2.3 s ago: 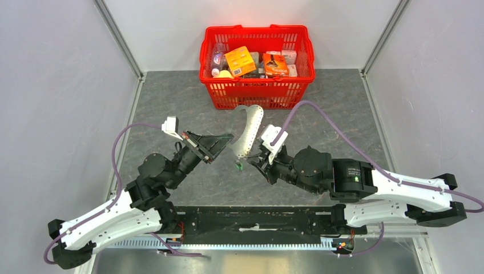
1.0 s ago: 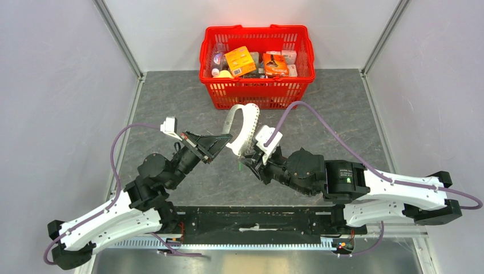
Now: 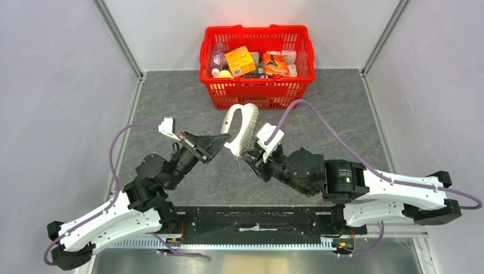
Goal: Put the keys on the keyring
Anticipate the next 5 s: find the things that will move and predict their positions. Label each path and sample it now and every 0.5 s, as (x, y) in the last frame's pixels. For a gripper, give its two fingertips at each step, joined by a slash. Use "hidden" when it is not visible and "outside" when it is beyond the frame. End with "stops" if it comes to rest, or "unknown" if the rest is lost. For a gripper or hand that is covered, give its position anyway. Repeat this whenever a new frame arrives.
robot's right gripper: (242, 155)/(247, 150) (242, 158)/(247, 152) (240, 159)/(247, 151) (238, 158)/(246, 151) (237, 162)/(244, 154) (237, 166)/(244, 159) (240, 162)/(249, 156) (239, 162)/(248, 157) (235, 168)/(244, 161) (231, 165)/(242, 158) (229, 162)/(240, 154)

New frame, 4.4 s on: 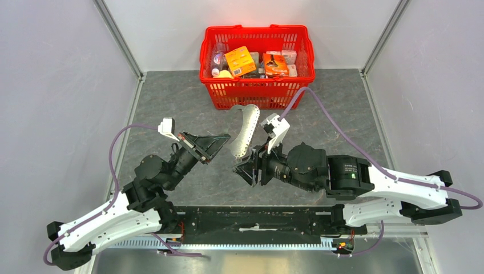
metal keyring holder plate: (243, 130) (241, 129) (241, 130) (241, 130) (239, 130) (238, 131) (238, 130) (237, 134) (253, 183) (270, 232) (288, 248)
key with green tag: (239, 166) hidden hidden hidden (237, 162) (237, 162) (236, 162) (235, 164) (245, 191) (256, 218) (285, 219)
robot's left gripper: (230, 134)/(230, 134) (230, 135)/(230, 135) (230, 135)/(230, 135) (230, 135)/(230, 135) (229, 135)/(229, 135) (229, 135)/(229, 135) (228, 135)/(228, 135) (228, 134)/(228, 134) (227, 136)/(227, 136) (232, 146)/(232, 144) (231, 151)/(232, 149)
robot's right gripper: (232, 166)/(242, 159) (228, 163)/(239, 155) (233, 160)/(245, 153) (235, 159)/(245, 154) (237, 157)/(243, 154) (237, 157)/(243, 154) (238, 155)/(243, 153) (239, 154)/(240, 154) (239, 156)/(239, 156) (254, 156)/(254, 156) (264, 162)/(264, 162)

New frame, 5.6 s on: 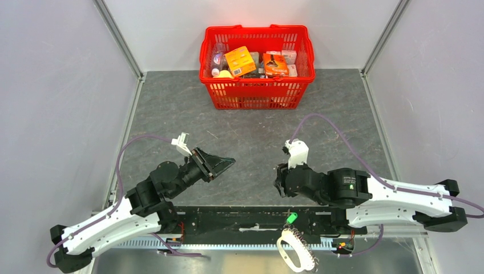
metal keyring holder plate: (296, 251) (296, 251) (296, 252) (296, 253) (290, 238) (274, 209) (257, 181) (241, 155) (233, 137) (224, 135) (219, 134)
robot's left gripper: (234, 161)/(235, 159) (228, 170)/(233, 167) (223, 172)/(231, 170) (221, 173)/(229, 172) (221, 173)/(228, 172) (222, 173)/(230, 171) (222, 172)/(229, 172) (223, 169)/(227, 171) (231, 164)/(237, 169) (235, 159)/(241, 165) (232, 153)/(240, 160)
robot's right gripper: (274, 182)/(285, 177) (287, 214)/(303, 211) (288, 231)/(304, 231) (287, 232)/(291, 232) (287, 229)/(287, 229) (274, 206)/(274, 206) (263, 172)/(263, 172) (248, 142)/(248, 142) (241, 124)/(241, 124) (232, 121)/(232, 121) (227, 119)/(227, 119)

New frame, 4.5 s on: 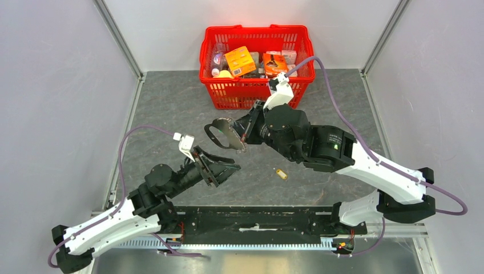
metal keyring holder plate: (225, 135) (220, 134) (218, 135) (216, 135) (216, 136) (216, 136) (219, 136) (221, 139) (222, 149) (224, 167) (217, 187)
key with green tag: hidden hidden hidden hidden hidden hidden hidden hidden hidden (237, 172) (205, 210)
robot's left gripper: (235, 160)/(241, 165) (232, 154)/(240, 161) (232, 150)/(237, 156) (234, 150)/(236, 153) (235, 151)/(235, 151) (234, 151)/(234, 151) (234, 159)/(234, 159) (223, 170)/(223, 170) (221, 174)/(221, 174) (222, 174)/(222, 174) (221, 166)/(221, 166)
robot's right gripper: (232, 121)/(232, 121) (227, 119)/(227, 119) (224, 121)/(224, 121) (222, 120)/(222, 120) (222, 122)/(222, 122) (223, 121)/(223, 121) (232, 122)/(232, 122) (240, 123)/(240, 123) (243, 127)/(243, 127) (243, 140)/(245, 141) (260, 160)/(269, 163)

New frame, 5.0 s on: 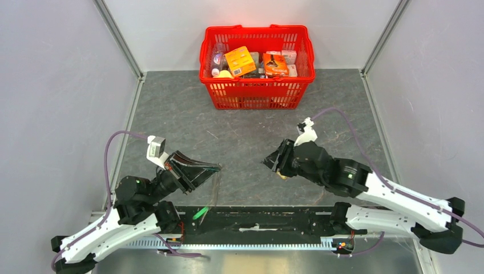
metal keyring holder plate: (216, 188) (218, 177) (222, 169) (210, 176) (217, 161) (218, 161) (218, 161) (217, 160) (222, 162) (222, 168) (227, 161)
key with green tag: (201, 214) hidden (233, 170) (199, 207) hidden hidden hidden hidden hidden (227, 186) (219, 185)
robot's left gripper: (222, 165)/(222, 165) (222, 156)/(222, 156) (217, 154)/(217, 154) (214, 151)/(214, 151) (214, 150)/(214, 150) (214, 148)/(214, 148) (216, 147)/(216, 147) (215, 146)/(215, 146) (218, 146)/(218, 146) (222, 151)/(220, 149) (227, 164)/(226, 161)
robot's right gripper: (261, 159)/(270, 162) (252, 155)/(261, 150) (240, 161)/(247, 150) (222, 158)/(229, 147) (214, 160)/(222, 148) (213, 158)/(218, 151) (212, 155)/(216, 150) (214, 152)/(215, 151) (216, 151)/(216, 151) (221, 153)/(221, 153) (228, 145)/(228, 145)

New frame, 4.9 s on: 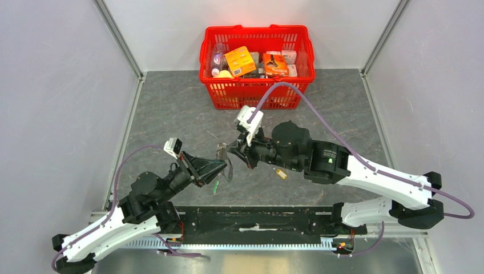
metal keyring holder plate: (225, 162) (240, 157) (250, 192) (242, 210) (230, 210) (232, 208) (231, 210) (233, 205) (228, 199) (226, 193) (214, 190)
key with green tag: (216, 187) (245, 169) (250, 199) (234, 214) (225, 213) (239, 216) (233, 219) (235, 215) (231, 215) hidden hidden
robot's left gripper: (227, 162)/(226, 160) (220, 167)/(219, 165) (233, 174)/(233, 173) (231, 183)/(229, 186) (229, 188)/(227, 193) (229, 189)/(227, 193) (228, 191)/(228, 191) (227, 187)/(227, 187) (215, 177)/(215, 177) (214, 173)/(214, 173) (212, 172)/(212, 172)
robot's right gripper: (227, 146)/(227, 146) (242, 151)/(242, 151) (248, 181)/(248, 181) (245, 195)/(245, 195) (233, 195)/(233, 195) (228, 192)/(228, 192) (228, 195)/(228, 189) (243, 193)/(244, 178) (226, 184)/(229, 173) (217, 176)/(218, 173) (212, 177)/(214, 170)

